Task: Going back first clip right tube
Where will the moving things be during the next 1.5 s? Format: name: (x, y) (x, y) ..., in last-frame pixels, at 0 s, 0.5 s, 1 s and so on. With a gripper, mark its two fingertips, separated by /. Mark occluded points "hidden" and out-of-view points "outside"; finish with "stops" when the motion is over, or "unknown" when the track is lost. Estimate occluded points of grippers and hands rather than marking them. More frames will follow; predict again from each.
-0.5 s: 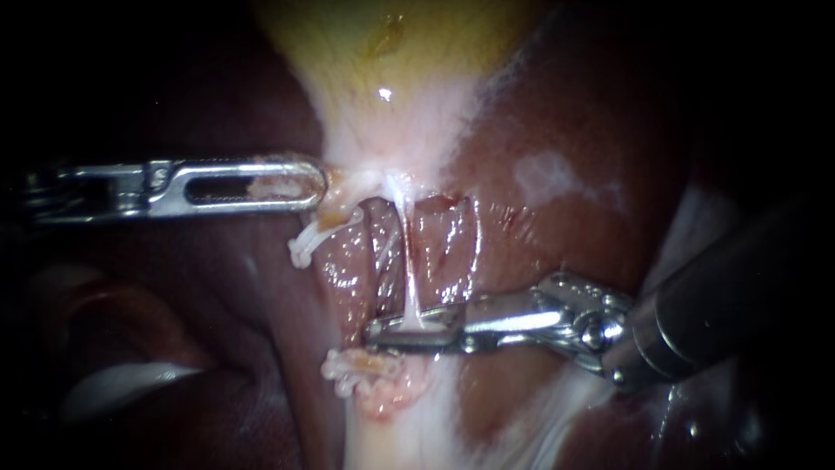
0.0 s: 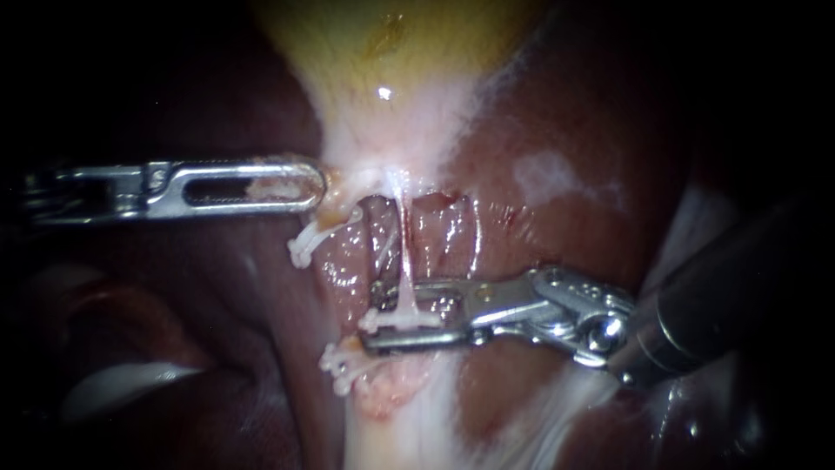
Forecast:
right gripper: (373, 291)/(361, 342) (402, 266)/(394, 336) (477, 234)/(472, 313) (524, 218)/(523, 302)

